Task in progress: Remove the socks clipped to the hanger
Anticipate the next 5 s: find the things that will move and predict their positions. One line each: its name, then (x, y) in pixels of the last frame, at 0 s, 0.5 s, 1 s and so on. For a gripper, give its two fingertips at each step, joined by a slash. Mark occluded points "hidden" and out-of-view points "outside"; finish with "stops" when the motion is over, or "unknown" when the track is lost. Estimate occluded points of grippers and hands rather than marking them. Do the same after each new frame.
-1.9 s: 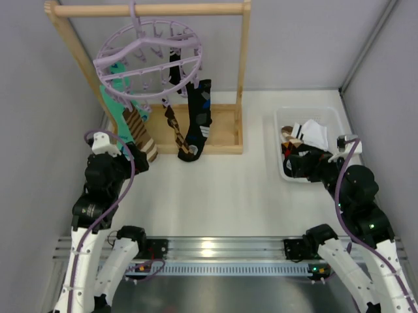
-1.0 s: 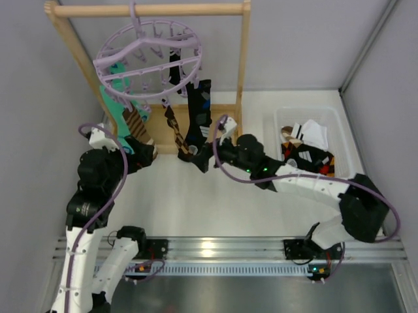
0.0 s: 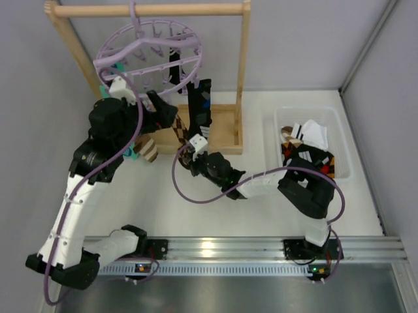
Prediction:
brown argyle sock: (181, 134) (182, 139) (182, 145) (179, 148) (195, 176) (242, 172) (300, 149) (306, 141) stops
robot's left gripper: (152, 112)/(175, 108) (156, 110)/(182, 106) (159, 107)/(182, 103) (160, 104)/(174, 102) (165, 99)/(171, 98) (154, 120)/(179, 117) (148, 150)/(172, 153) (140, 166)/(163, 171) (140, 166)/(163, 171) (143, 166)/(166, 170) (144, 153)/(167, 156)
robot's right gripper: (183, 157)/(183, 157) (183, 161)/(183, 161) (181, 167)/(181, 167) (177, 173)/(177, 173) (183, 177)/(183, 177) (247, 138)/(247, 138) (300, 122)/(305, 123) (251, 125)/(271, 120) (210, 129)/(223, 123) (194, 139)/(203, 132) (202, 145)/(202, 145)

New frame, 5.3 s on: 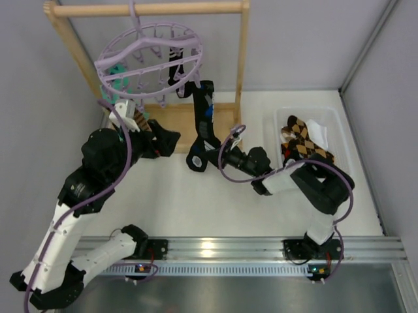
black sock with blue patches: (203, 126) (192, 135) (179, 142) (175, 146) (175, 147) (173, 149) (172, 151) (179, 153) (189, 163) (225, 160) (278, 136)
brown striped sock: (140, 130) (139, 130) (123, 125) (121, 121) (121, 122) (120, 120) (120, 117) (120, 117) (119, 116) (122, 118) (127, 123)
teal patterned sock: (121, 123) (125, 122) (127, 112) (126, 110) stops
teal patterned sock: (125, 93) (129, 92) (136, 87) (139, 85) (136, 86) (136, 85) (136, 83) (136, 83) (136, 81) (136, 83) (136, 89)
black sock with white stripes: (178, 72) (184, 74) (194, 81) (205, 83) (200, 83) (201, 83) (200, 83) (201, 81) stops
robot's left gripper: (155, 133)/(178, 133) (157, 113)/(183, 110) (168, 104)/(198, 102) (162, 101)/(187, 97) (162, 97)/(186, 94) (160, 97)/(181, 93) (159, 97)/(168, 96) (161, 97)/(169, 96) (163, 96)/(170, 95) (167, 97)/(175, 95) (165, 113)/(192, 110)
robot's right gripper: (202, 152)/(202, 152) (188, 164)/(188, 164) (175, 173)/(175, 173) (175, 174)/(175, 174) (174, 175)/(174, 175) (170, 181)/(170, 181) (170, 181)/(170, 181) (181, 183)/(181, 183) (193, 182)/(193, 182) (210, 178)/(210, 178) (279, 128)/(279, 128)

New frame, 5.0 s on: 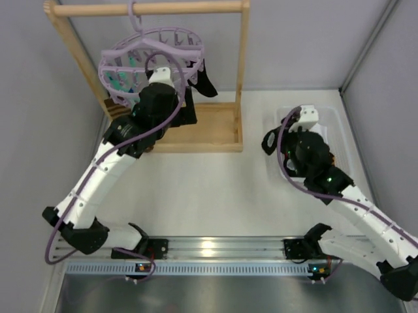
black sock with blue patches: (282, 134) (299, 127) (304, 127) stops
brown striped sock: (127, 124) (131, 126) (133, 127) (136, 129) (137, 127) (141, 126) (136, 126) (133, 126) (137, 127) (135, 127) (134, 129)
teal patterned sock: (137, 89) (133, 93) (131, 94) (130, 95) (130, 94) (131, 93) (131, 94) (132, 94) stops
black sock with white stripes: (201, 78) (193, 75) (183, 75) (185, 74) (182, 75) (188, 76) (189, 76) (188, 77) (189, 77) (191, 79) (193, 80)
robot's left gripper: (165, 113)/(192, 110) (134, 150)/(161, 148) (133, 155)/(157, 149) (124, 150)/(147, 143) (125, 137)/(148, 135) (137, 129)/(137, 129) (133, 122)/(139, 122) (118, 137)/(140, 132) (113, 132)/(136, 131) (116, 122)/(138, 123) (126, 118)/(134, 119)
robot's right gripper: (279, 128)/(279, 128) (296, 124)/(313, 127) (295, 109)/(319, 112) (267, 137)/(281, 131) (262, 145)/(273, 133) (255, 154)/(264, 137) (254, 156)/(263, 138) (253, 156)/(262, 138) (253, 160)/(260, 141) (250, 174)/(254, 150) (249, 176)/(254, 151)

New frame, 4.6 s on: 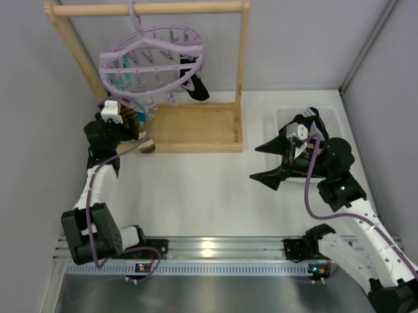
brown striped sock: (135, 127) (133, 130) (138, 128) (157, 130) (178, 131) hidden hidden (189, 129) (188, 132) (185, 144) (201, 154)
teal patterned sock: (124, 112) (125, 112) (127, 112) (130, 116) (133, 121) stops
teal patterned sock: (133, 94) (134, 95) (132, 95) (123, 98) (117, 104) (119, 107) (117, 109) stops
black sock with white stripes: (192, 79) (193, 80) (194, 82) (175, 73) (156, 67) (154, 69) (149, 69) stops
robot's left gripper: (119, 121)/(138, 122) (128, 120)/(132, 120) (139, 122)/(139, 122) (162, 135)/(162, 135) (178, 130)/(178, 130) (186, 125)/(186, 125) (188, 127)/(188, 127) (186, 127)/(186, 127) (185, 134)/(185, 134) (192, 147)/(192, 147) (208, 159)/(208, 159)
robot's right gripper: (250, 175)/(254, 150) (249, 176)/(254, 151) (251, 167)/(260, 145) (251, 135)/(265, 117) (200, 92)/(222, 79) (168, 106)/(186, 91) (161, 111)/(175, 96) (162, 103)/(170, 95) (162, 100)/(165, 97) (156, 108)/(171, 93) (203, 126)/(226, 105)

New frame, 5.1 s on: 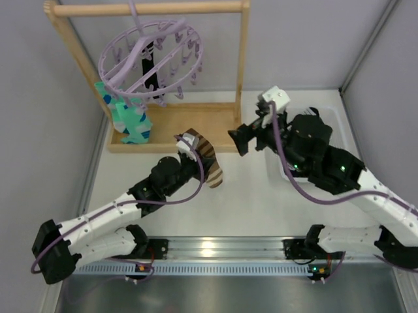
brown striped sock: (206, 157) (251, 131) (292, 127) (303, 144) (306, 155) stops
black sock with white stripes: (150, 69) (161, 67) (160, 70) (160, 68) (154, 67) stops
robot's left gripper: (215, 159)/(215, 159) (260, 133)/(260, 133) (308, 119)/(308, 119) (312, 142)/(320, 150) (293, 126)/(310, 142) (229, 128)/(252, 138) (145, 151)/(170, 148) (106, 157)/(132, 145) (106, 143)/(129, 131) (89, 139)/(113, 125) (88, 152)/(112, 137)
robot's right gripper: (230, 131)/(255, 113) (298, 145)/(328, 143) (328, 149)/(356, 153) (327, 153)/(355, 157) (320, 155)/(347, 157) (309, 152)/(337, 152) (248, 152)/(273, 145) (192, 159)/(211, 147) (167, 154)/(185, 141) (157, 156)/(174, 142) (124, 137)/(145, 126)

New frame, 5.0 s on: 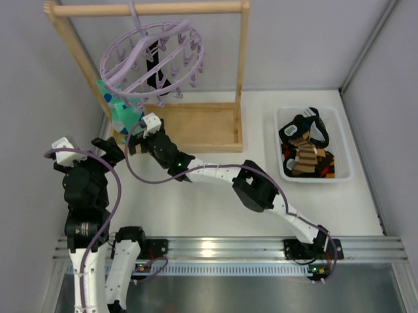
teal patterned sock: (132, 121) (131, 120) (138, 117) (139, 119) (147, 120) (171, 126) (190, 135) (194, 144) (193, 148) (191, 149) (190, 151)
teal patterned sock: (116, 107) (116, 107) (118, 108) (118, 110) (121, 111) (119, 116) (125, 117) (135, 122) (135, 120) stops
black sock with white stripes: (156, 67) (156, 67) (157, 65) (156, 67) (150, 70) (145, 77) (145, 71) (121, 77) stops
robot's left gripper: (88, 152)/(112, 138) (91, 159)/(114, 145) (97, 160)/(121, 148) (100, 160)/(124, 148) (102, 159)/(125, 147) (118, 149)/(138, 138) (137, 129)/(155, 121) (159, 112)/(179, 103) (167, 104)/(187, 96) (164, 101)/(180, 95) (167, 96)/(174, 93)
robot's right gripper: (124, 137)/(145, 126) (122, 129)/(145, 123) (144, 112)/(165, 106) (143, 126)/(155, 119) (154, 124)/(155, 123) (176, 124)/(176, 124) (196, 139)/(196, 139) (195, 149)/(195, 149) (193, 153)/(193, 153) (192, 156)/(192, 156) (190, 158)/(190, 158)

